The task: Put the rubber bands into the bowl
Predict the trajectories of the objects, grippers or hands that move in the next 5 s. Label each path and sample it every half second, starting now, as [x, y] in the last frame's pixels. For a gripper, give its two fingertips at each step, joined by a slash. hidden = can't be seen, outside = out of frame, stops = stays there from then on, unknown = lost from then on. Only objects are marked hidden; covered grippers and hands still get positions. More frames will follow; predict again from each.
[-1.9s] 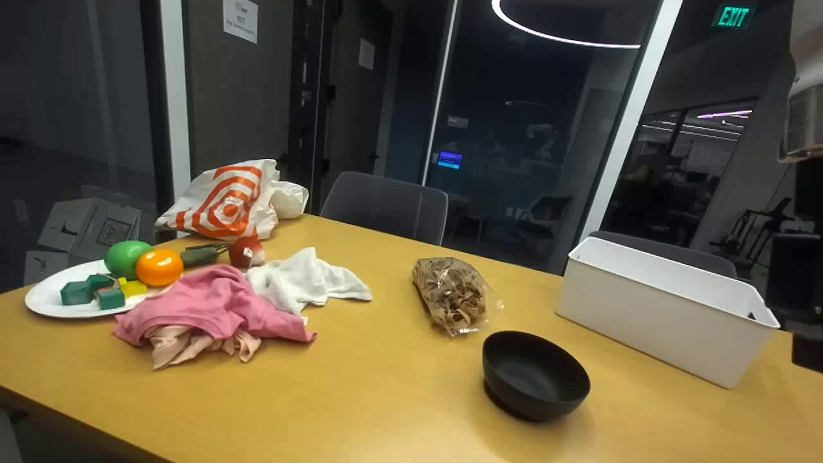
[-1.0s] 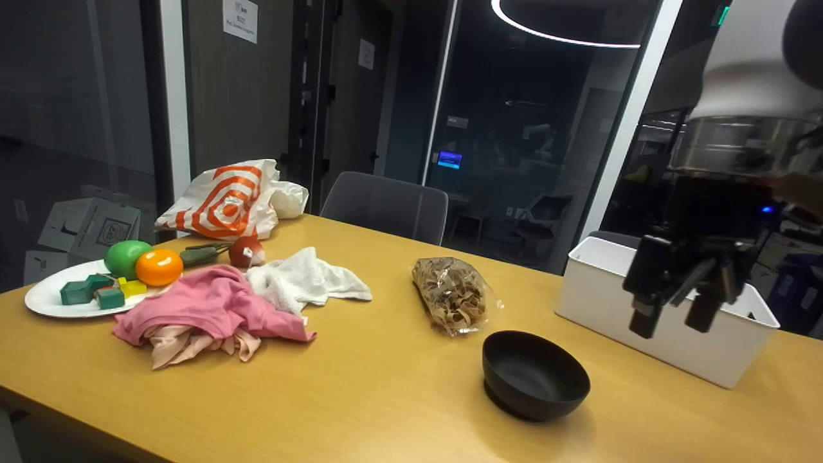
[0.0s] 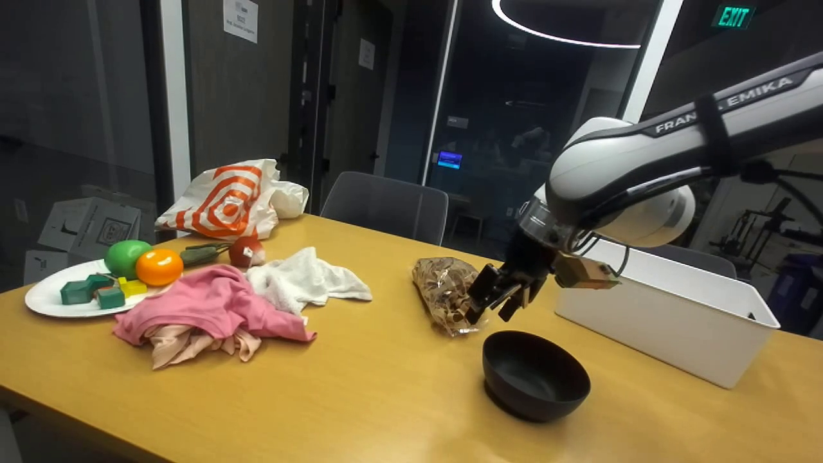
bunch of tan rubber bands: [460, 310] [460, 310] [460, 310] [460, 310] [458, 310] [458, 311] [458, 310] [459, 309] [461, 308] [472, 305] [495, 303]
single tan rubber band: [463, 316] [463, 316] [463, 316] [463, 316] [461, 316] [460, 316] [460, 316] [460, 315] [462, 314] [469, 313] [488, 315]
gripper: [502, 318]/[471, 321] [492, 319]/[463, 325] [490, 319]/[461, 326] [479, 308]/[450, 309] [483, 307]/[454, 310] [476, 304]/[445, 311] [474, 312]/[449, 320] [466, 315]/[459, 317] [465, 314]/[462, 314] [474, 302]/[471, 302] [496, 300]/[494, 300]

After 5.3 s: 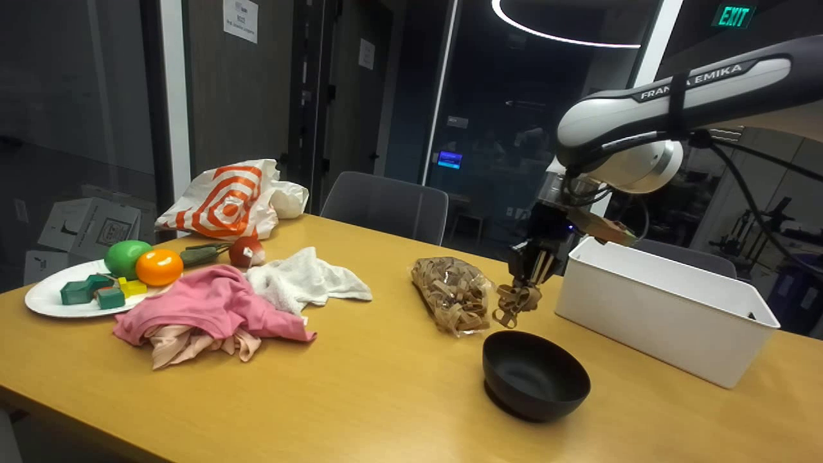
bunch of tan rubber bands: [517, 302] [530, 328] [541, 359] [531, 383] stops
gripper: [519, 301]/[516, 300] [545, 322]/[542, 322] [546, 352]/[533, 351] [555, 338]/[524, 336] [520, 313]/[488, 307] [488, 317]/[457, 313] [488, 313]/[459, 315] [488, 304]/[459, 308] [480, 309]/[451, 317] [473, 308]/[445, 316] [463, 314]/[450, 318]

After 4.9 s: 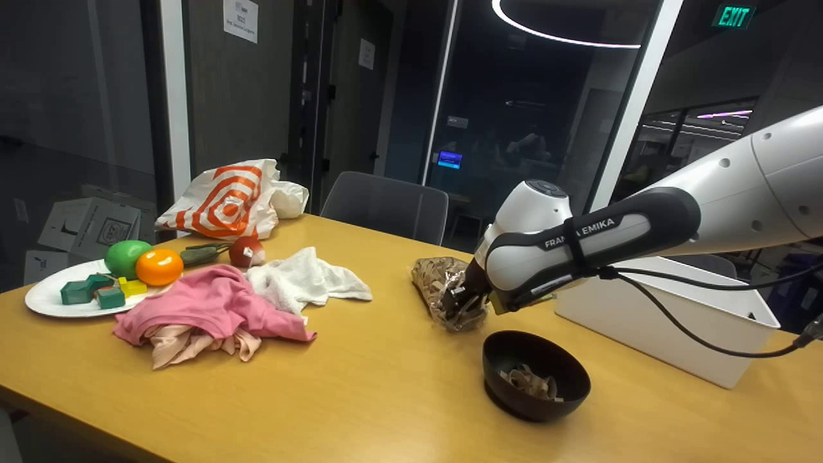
bunch of tan rubber bands: [455, 313] [459, 309] [475, 300] [493, 291] [515, 317] [537, 344] [536, 358] [530, 368] stops
gripper: [465, 313]/[448, 318] [460, 314]/[457, 315] [477, 303]/[474, 303] [497, 290]/[493, 290] [532, 302]/[528, 303] [538, 343]/[534, 344] [551, 349]/[528, 351] [559, 335]/[525, 340] [548, 306]/[516, 314] [521, 308]/[492, 319] [516, 321]/[487, 334]

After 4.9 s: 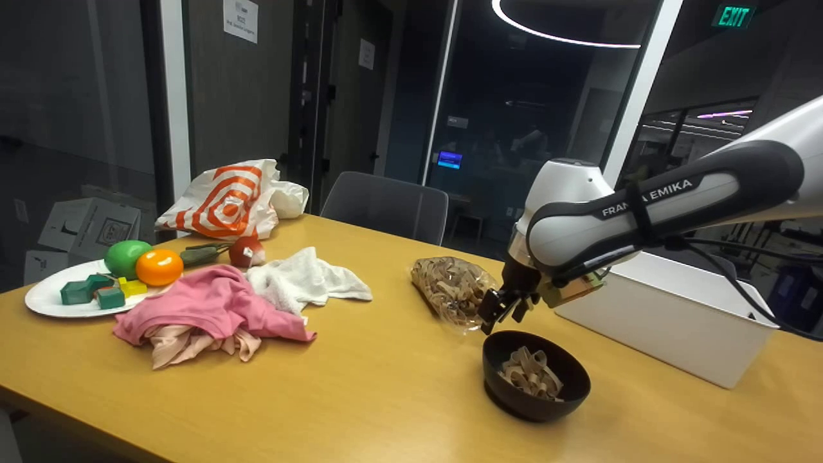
bunch of tan rubber bands: [530, 385] [530, 385] [536, 387] [545, 390] stops
black bowl: [535, 376] [535, 376] [541, 378] [548, 381] stops
gripper: [515, 320]/[486, 332] [517, 327]/[490, 340] [515, 335]/[488, 348] [519, 342]/[492, 356] [520, 345]/[493, 360] [518, 345]/[492, 360] [520, 339]/[494, 354] [522, 326]/[498, 343] [512, 332]/[488, 349] [508, 341]/[483, 359] [511, 343]/[487, 360]

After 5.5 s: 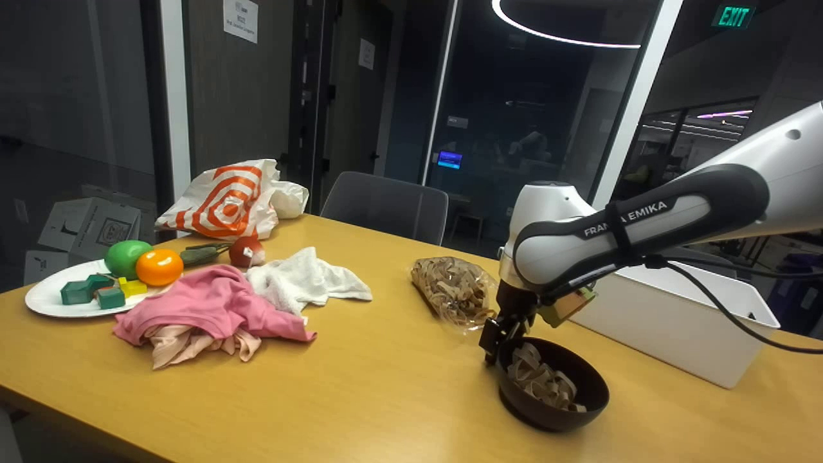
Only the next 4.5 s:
single tan rubber band: [496, 358] [497, 356] [499, 349] [529, 320] [556, 301] [551, 333] [549, 353] [547, 371] stops
gripper: [513, 346]/[490, 362] [504, 347]/[495, 354] [500, 347]/[499, 348] [523, 317]/[522, 318] [549, 298]/[547, 299] [546, 324]/[544, 325] [553, 358]/[548, 361] [570, 343]/[547, 354] [593, 313]/[561, 322] [602, 294]/[568, 296]

